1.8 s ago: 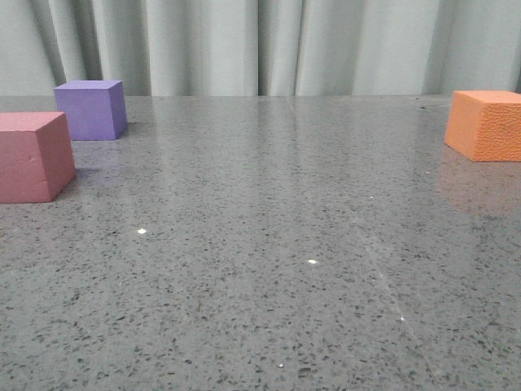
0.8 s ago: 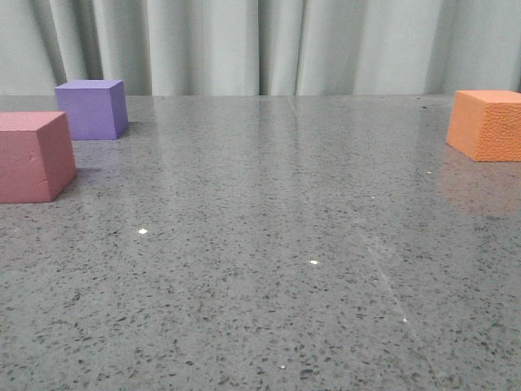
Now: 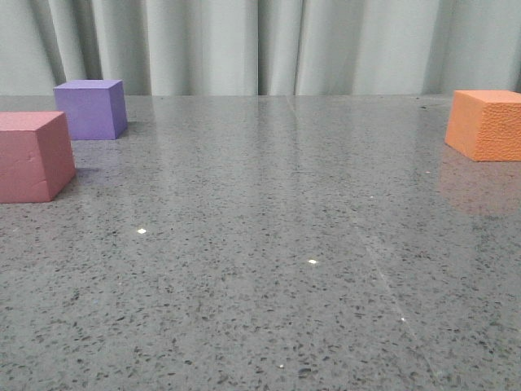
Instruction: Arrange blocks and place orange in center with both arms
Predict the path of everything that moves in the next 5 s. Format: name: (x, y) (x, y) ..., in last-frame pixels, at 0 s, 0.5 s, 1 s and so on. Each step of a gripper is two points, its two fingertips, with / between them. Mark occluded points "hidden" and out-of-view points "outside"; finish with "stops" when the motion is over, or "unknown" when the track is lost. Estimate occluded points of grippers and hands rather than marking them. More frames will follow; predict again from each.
orange foam block: (489, 125) (489, 125) (489, 125) (488, 126) (488, 126) (386, 82) (287, 64) (248, 114) (239, 128) stops
robot's right gripper: outside outside (495, 21)/outside (464, 86)/outside (460, 122)/(509, 124) (399, 67)/(443, 71) (264, 57)/(310, 61) (226, 109)/(272, 113) (210, 117)/(265, 122) (194, 62)/(258, 69) outside

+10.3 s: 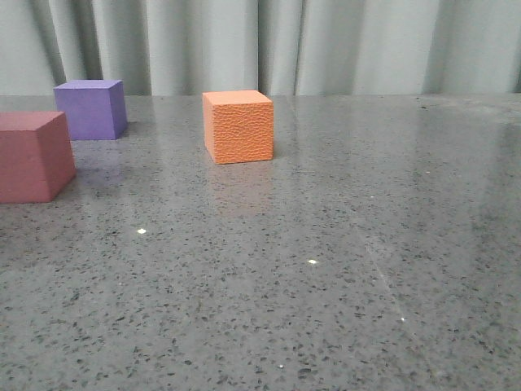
orange foam block: (238, 127) (238, 127) (238, 127) (238, 127) (238, 127) (238, 127) (238, 127) (239, 126) (195, 40) (72, 26) (45, 50)
robot's left gripper: outside outside outside (229, 10)/outside (213, 35)/(276, 23) (207, 89)/(267, 80) (209, 122)/(268, 116) (221, 122)/(259, 119) (192, 33)/(233, 36) (56, 1)/(102, 6) (20, 43)/(63, 43)

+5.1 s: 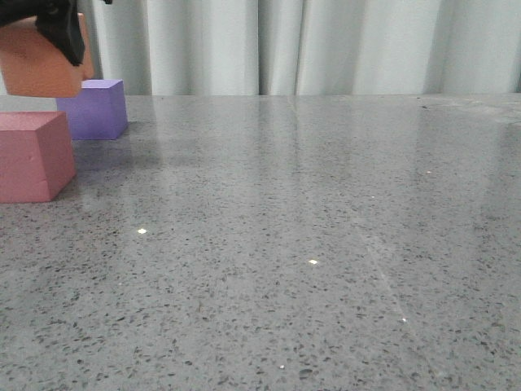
orange foam block: (46, 56) (61, 90) (68, 115) (71, 124) stops
robot's left gripper: (28, 47)/(70, 46) (53, 89)/(92, 90) (52, 111)/(91, 110) (60, 119)/(100, 119) (57, 119)/(108, 121) (54, 109)/(107, 111) (43, 78)/(97, 79) outside outside outside outside

